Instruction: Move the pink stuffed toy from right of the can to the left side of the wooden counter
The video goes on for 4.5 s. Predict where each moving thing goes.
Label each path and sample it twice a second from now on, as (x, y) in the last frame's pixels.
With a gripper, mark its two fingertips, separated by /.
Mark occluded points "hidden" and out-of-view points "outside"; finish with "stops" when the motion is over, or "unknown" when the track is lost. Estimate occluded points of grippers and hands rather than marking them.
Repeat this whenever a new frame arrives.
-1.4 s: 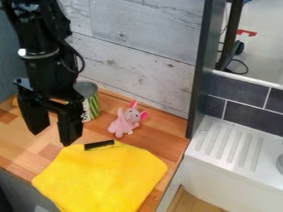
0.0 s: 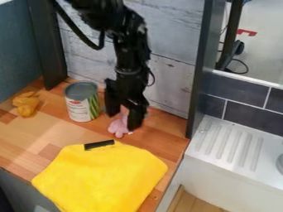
pink stuffed mouse: (126, 120) (127, 119) (129, 118) (106, 95) (53, 114) (15, 133) (5, 134) (1, 131) (0, 129) (0, 128)
black robot gripper: (113, 115)/(133, 129) (118, 121)/(136, 133) (122, 123)/(133, 129) (98, 99)/(109, 107) (46, 119)/(58, 126) (7, 139)/(21, 144) (0, 141)/(10, 146) (0, 138)/(2, 143) (0, 127)/(2, 135) (0, 102)/(4, 112)

